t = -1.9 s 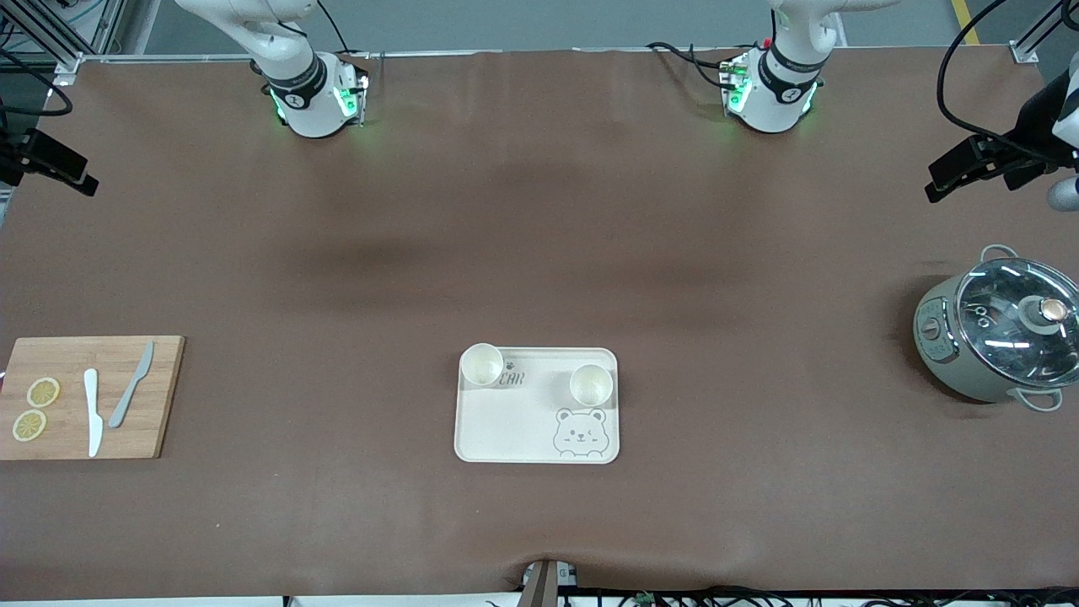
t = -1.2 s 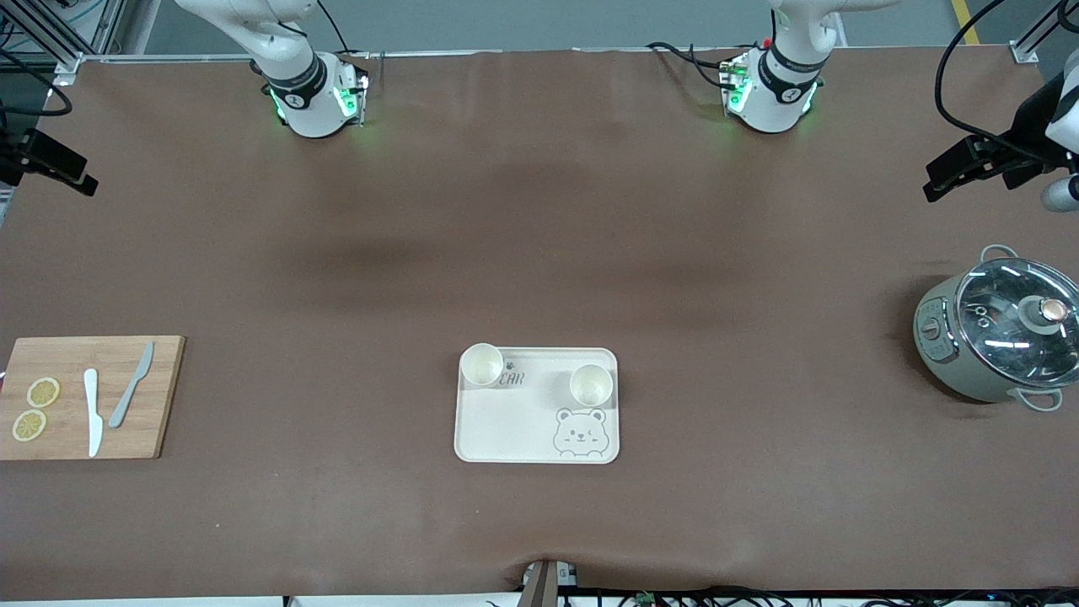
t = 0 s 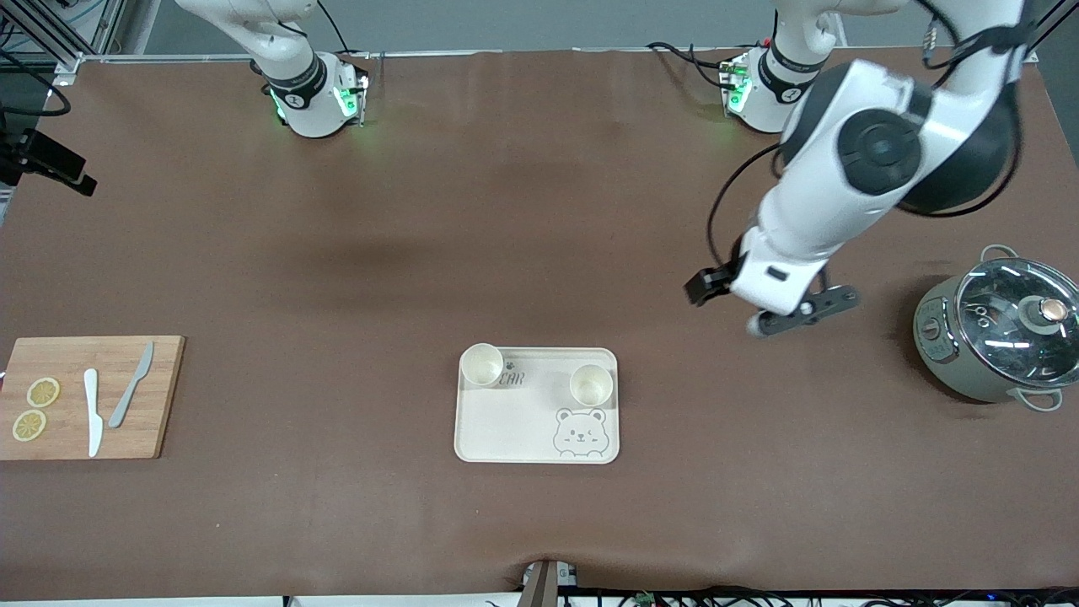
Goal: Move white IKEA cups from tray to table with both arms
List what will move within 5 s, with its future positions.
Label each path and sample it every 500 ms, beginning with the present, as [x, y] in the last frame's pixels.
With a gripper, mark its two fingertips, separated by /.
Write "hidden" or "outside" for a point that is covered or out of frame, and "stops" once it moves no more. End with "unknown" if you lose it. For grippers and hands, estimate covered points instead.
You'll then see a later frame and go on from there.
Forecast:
white cup: [590, 384] [590, 384] [590, 384] [590, 384] [591, 385] [620, 403] [699, 376] [763, 351] [776, 340] [787, 337] [791, 336]
robot's left gripper: [698, 300]/[753, 282] [626, 360]/[666, 339] [609, 386]/[637, 369] [589, 382]/[613, 370] [601, 381]/[602, 380] [636, 399]/[638, 398] [731, 367]/[733, 366] [775, 346]/[776, 345] [793, 335]/[795, 334] [797, 336]/[819, 327] [819, 344]/[862, 327]
robot's right gripper: [23, 181]/[92, 190] [23, 184]/[92, 193] [49, 231]/[115, 240] [66, 281]/[131, 290] [121, 306]/[177, 314] [171, 336]/[222, 341] [248, 359]/[297, 367] [349, 362]/[395, 373] [407, 362]/[451, 378] [438, 361]/[476, 377] [447, 351]/[483, 366]

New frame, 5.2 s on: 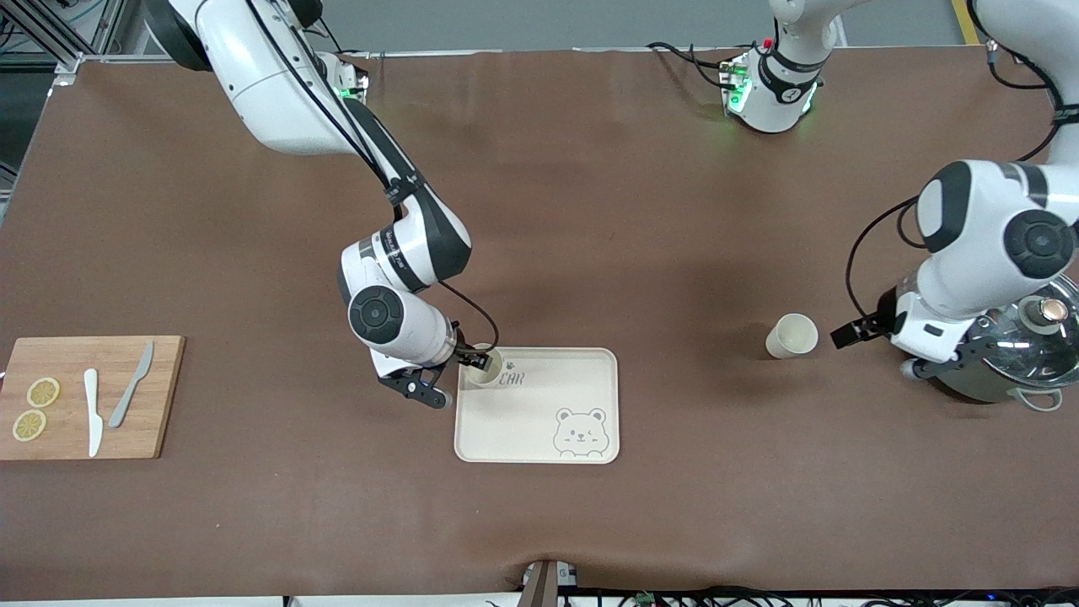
white cup: [482, 366] [482, 366] [441, 358] [370, 335] [288, 300] [267, 281] [258, 271] stops
robot's left gripper: [838, 344]/[885, 327] [899, 346]/[954, 328] [937, 309]/[1000, 288] [958, 251]/[1032, 236] [951, 213]/[1023, 199] [941, 197]/[1014, 186] stops
robot's right gripper: [452, 349]/[483, 362] [466, 357]/[468, 358] [442, 352]/[443, 352] [335, 330]/[337, 330] [252, 296]/[254, 296] [250, 279]/[250, 279] [240, 271]/[241, 271] [236, 269]/[253, 269] [185, 291]/[230, 289] [81, 293]/[138, 296] [79, 273]/[140, 280]

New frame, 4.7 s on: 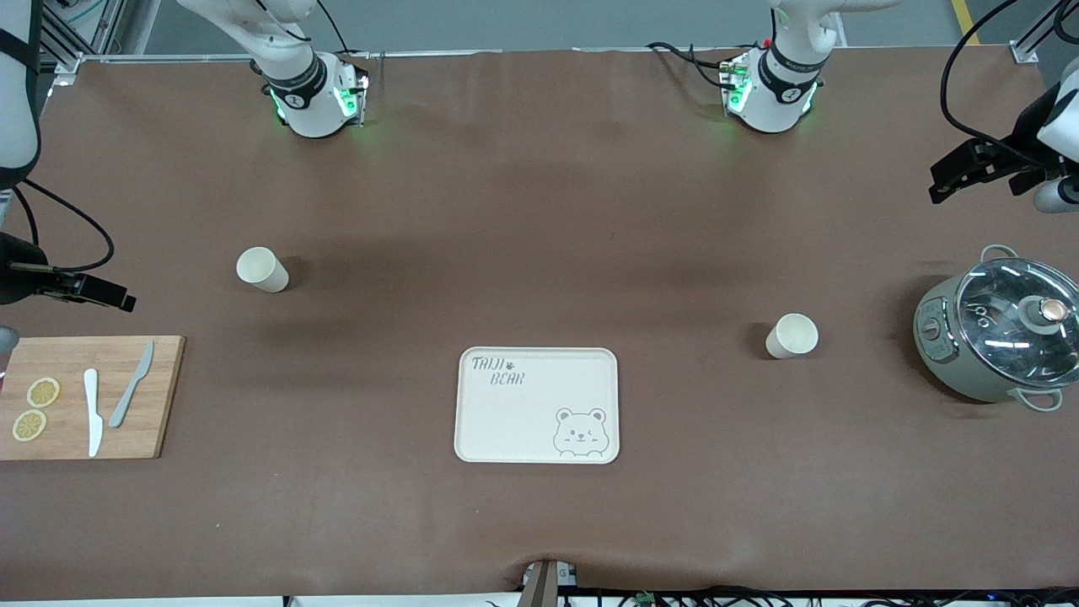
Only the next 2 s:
robot's left gripper: [935, 198]/[1008, 190] [931, 192]/[1005, 185] [919, 185]/[992, 179] stops
robot's right gripper: [74, 295]/[131, 304] [55, 239]/[121, 246] [40, 190]/[109, 197] [32, 189]/[104, 193] [21, 188]/[96, 189]

